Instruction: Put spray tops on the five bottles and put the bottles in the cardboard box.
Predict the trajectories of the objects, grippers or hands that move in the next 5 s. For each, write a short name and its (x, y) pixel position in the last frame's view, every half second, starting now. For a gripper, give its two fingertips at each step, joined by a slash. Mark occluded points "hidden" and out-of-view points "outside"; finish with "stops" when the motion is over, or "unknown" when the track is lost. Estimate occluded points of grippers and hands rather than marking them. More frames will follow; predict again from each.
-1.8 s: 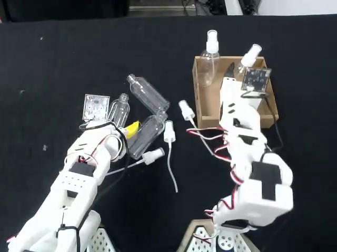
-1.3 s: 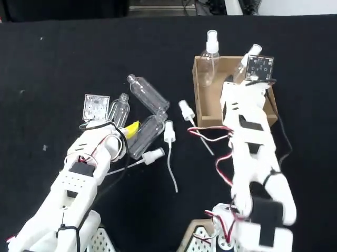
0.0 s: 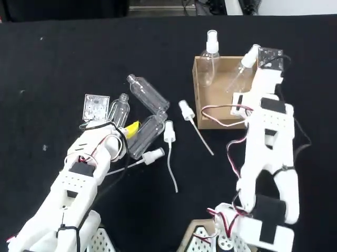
clear bottle with white spray top: (243, 71) (243, 71) (243, 71) (243, 71) (243, 71) (242, 71) (242, 70) (240, 68) (236, 66) (233, 63) (232, 62)
right gripper: (247, 95)/(271, 98) (247, 94)/(267, 96) (247, 92)/(265, 94) (244, 89)/(260, 91) (239, 87)/(252, 89) (241, 88)/(253, 90) (249, 87)/(260, 89) (252, 85)/(262, 88) (247, 83)/(258, 85) (243, 81)/(254, 83) (242, 80)/(253, 82)

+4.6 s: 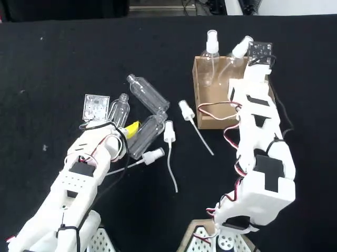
left gripper: (112, 113)/(139, 121) (112, 113)/(139, 121) (112, 113)/(139, 121) (112, 113)/(139, 121) (112, 113)/(139, 121) (112, 113)/(139, 121) (112, 113)/(139, 121) (106, 114)/(136, 120) (78, 117)/(108, 112) (57, 119)/(87, 105) (57, 119)/(87, 105)
right gripper: (242, 80)/(253, 82) (242, 80)/(253, 82) (241, 79)/(252, 82) (241, 79)/(252, 81) (241, 79)/(252, 81) (241, 79)/(252, 81) (241, 80)/(252, 82) (230, 87)/(244, 88) (183, 109)/(200, 107) (147, 125)/(168, 123) (141, 126)/(165, 129)

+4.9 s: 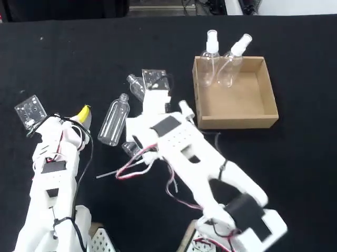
clear plastic bottle: (144, 135) (144, 135) (143, 137) (172, 141) (201, 144) (247, 159) (295, 179) (302, 180) (303, 179) (306, 172) (312, 163)
clear plastic bottle: (148, 95) (146, 96) (142, 93) (139, 92) (136, 91) stops
white spray top with tube: (137, 163) (137, 163) (138, 167) (144, 172) (149, 177) (153, 180) stops
right gripper: (142, 126)/(166, 128) (137, 127)/(162, 133) (136, 129)/(154, 136) (163, 133)/(182, 135) (191, 137)/(211, 133) (236, 152)/(257, 145) (285, 172)/(305, 167) (293, 172)/(314, 171) (293, 169)/(314, 170) (296, 163)/(316, 164) (302, 155)/(322, 157)

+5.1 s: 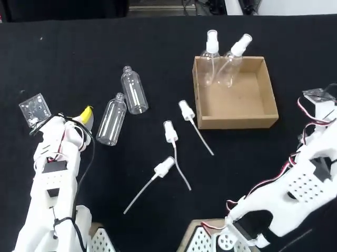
clear plastic bottle: (312, 162) (315, 159) (321, 152) (330, 151) (324, 158) (312, 163) (302, 162) (274, 151) (216, 128) (181, 118) (172, 123)
white spray top with tube: (153, 180) (153, 180) (153, 180) (153, 180) (153, 180) (153, 180) hidden hidden (107, 128) (114, 82) (132, 59)
left gripper: (60, 118)/(90, 106) (60, 118)/(90, 106) (60, 118)/(90, 106) (89, 116)/(119, 118) (131, 140)/(154, 154) (155, 159)/(173, 177) (160, 161)/(173, 174) (142, 145)/(153, 151) (107, 104)/(123, 105) (106, 56)/(126, 58) (120, 35)/(144, 37)
right gripper: (302, 154)/(322, 156) (304, 151)/(324, 152) (312, 138)/(332, 142) (322, 132)/(336, 137) (314, 141)/(334, 145) (301, 149)/(325, 151) (290, 148)/(314, 148) (262, 137)/(287, 137) (203, 115)/(231, 112) (166, 106)/(196, 100) (157, 112)/(185, 104)

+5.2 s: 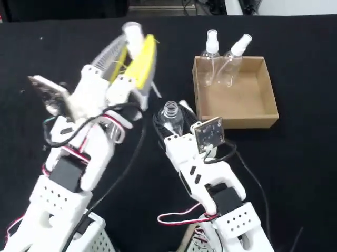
clear plastic bottle: (171, 125) (171, 125) (171, 126) (171, 128) (170, 129) (170, 130) (170, 130) (170, 130) (170, 130) (170, 131) (181, 126)
white spray top with tube: (141, 54) (164, 62) (169, 88) (173, 113) (171, 114) (171, 115) (171, 115) (171, 115) (170, 116) (170, 118) (182, 113)
left gripper: (126, 34)/(152, 35) (153, 41)/(176, 43) (162, 60)/(188, 66) (172, 80)/(200, 90) (147, 80)/(179, 91) (143, 73)/(175, 83) (145, 67)/(175, 75) (142, 71)/(171, 78) (147, 71)/(175, 79) (137, 77)/(167, 86) (123, 85)/(152, 93)
right gripper: (155, 114)/(182, 106) (155, 114)/(182, 106) (155, 116)/(182, 107) (155, 118)/(182, 109) (155, 119)/(181, 111) (155, 121)/(181, 112) (155, 121)/(181, 112) (155, 121)/(181, 112) (155, 121)/(180, 113) (154, 124)/(180, 115) (166, 117)/(193, 110)

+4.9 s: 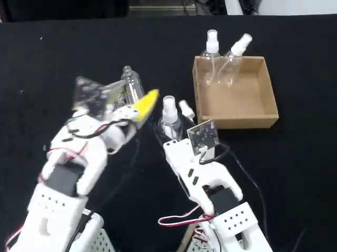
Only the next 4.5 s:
clear plastic bottle: (170, 130) (225, 111) (252, 93) (264, 81) (261, 79) (259, 77) (257, 78) (257, 79) stops
white spray top with tube: (170, 118) (229, 96) (259, 75) (272, 63) (269, 62) (266, 62) (265, 63) (263, 65) (263, 66) (262, 67)
left gripper: (126, 80)/(158, 90) (108, 104)/(128, 105) (104, 109)/(122, 108) (104, 109)/(122, 108) (106, 109)/(124, 108) stops
right gripper: (155, 122)/(181, 114) (211, 94)/(242, 95) (242, 73)/(271, 79) (256, 62)/(282, 69) (254, 62)/(279, 69) (252, 61)/(276, 68) (251, 62)/(275, 69) (250, 64)/(274, 71) stops

